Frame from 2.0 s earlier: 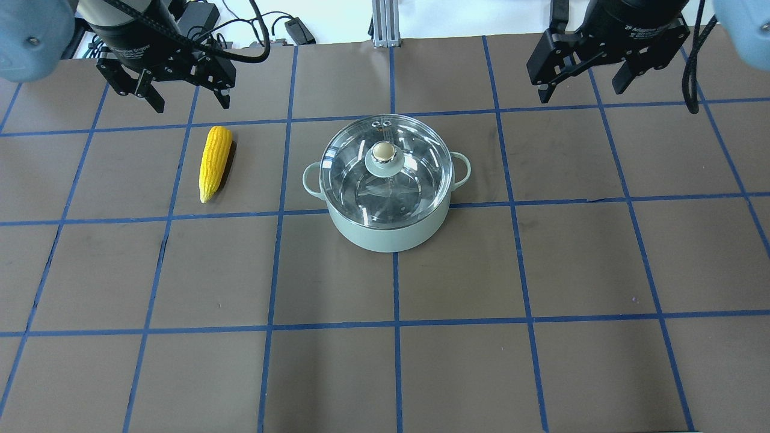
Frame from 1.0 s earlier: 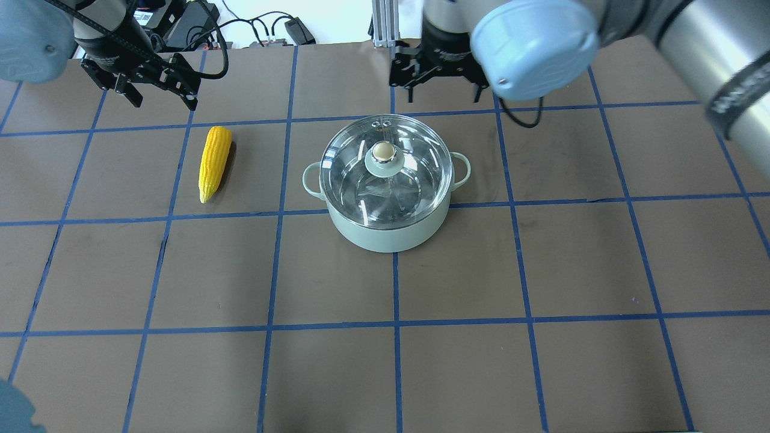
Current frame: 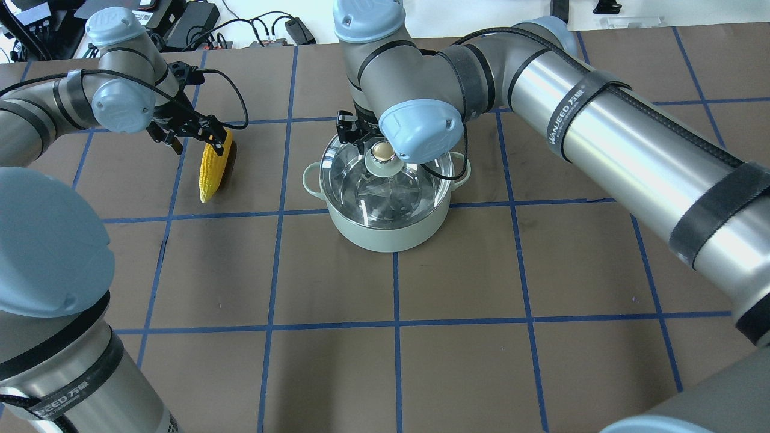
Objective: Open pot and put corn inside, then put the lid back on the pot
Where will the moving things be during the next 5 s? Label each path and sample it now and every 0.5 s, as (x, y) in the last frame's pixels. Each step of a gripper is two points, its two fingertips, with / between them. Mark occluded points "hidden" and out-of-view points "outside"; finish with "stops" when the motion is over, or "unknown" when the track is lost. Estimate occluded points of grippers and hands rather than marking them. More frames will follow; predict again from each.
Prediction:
yellow corn cob: (215, 162) (213, 163) (205, 165) (202, 148) (229, 128) (301, 123) (348, 147) (379, 171) (382, 183) stops
glass pot lid with knob: (386, 171) (386, 171) (386, 171) (428, 139) (504, 106) (595, 95) (629, 102) (651, 107) (652, 108) (652, 108) (634, 105)
robot's left gripper: (182, 151)/(219, 152) (187, 160)/(224, 158) (198, 163)/(216, 162) (189, 150)/(209, 148) (217, 116)/(233, 113) (308, 106)/(325, 102) (362, 132)/(379, 128) (373, 164)/(389, 161) (374, 176)/(390, 174) (362, 169)/(399, 163) (338, 158)/(386, 151)
robot's right gripper: (363, 148)/(410, 150) (368, 152)/(405, 154) (374, 151)/(399, 153) (379, 119)/(407, 120) (476, 81)/(507, 81) (594, 69)/(625, 67) (635, 80)/(665, 78) (638, 85)/(668, 82) (639, 86)/(669, 84) (638, 86)/(668, 84) (631, 82)/(662, 80)

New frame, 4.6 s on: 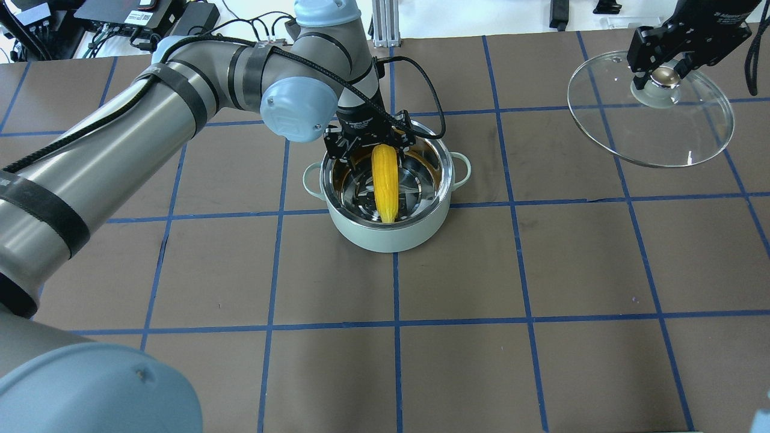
glass pot lid with knob: (652, 108) (626, 104) (525, 116) (423, 145) (389, 164) (383, 170) stops
robot's left gripper: (355, 167)/(399, 159) (324, 148)/(373, 143) (211, 109)/(266, 108) (161, 98)/(221, 99) (163, 100)/(224, 98) (165, 102)/(226, 99) (165, 102)/(226, 99) (165, 102)/(226, 99) (162, 101)/(224, 98) (170, 101)/(231, 96) (171, 112)/(233, 107)
robot's right gripper: (638, 86)/(668, 84) (620, 80)/(651, 78) (527, 88)/(558, 88) (420, 114)/(449, 116) (369, 141)/(395, 143) (370, 147)/(396, 150) stops

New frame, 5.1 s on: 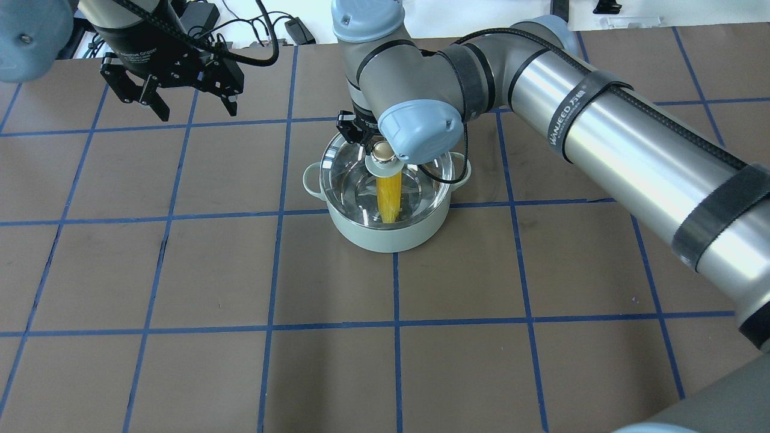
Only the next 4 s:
robot's left gripper: (170, 116)/(232, 111) (169, 138)/(232, 132) stops
robot's right gripper: (373, 150)/(399, 153) (359, 139)/(408, 144) (416, 103)/(471, 102) (520, 95)/(584, 85) (528, 104)/(593, 94) (527, 108)/(591, 98) stops

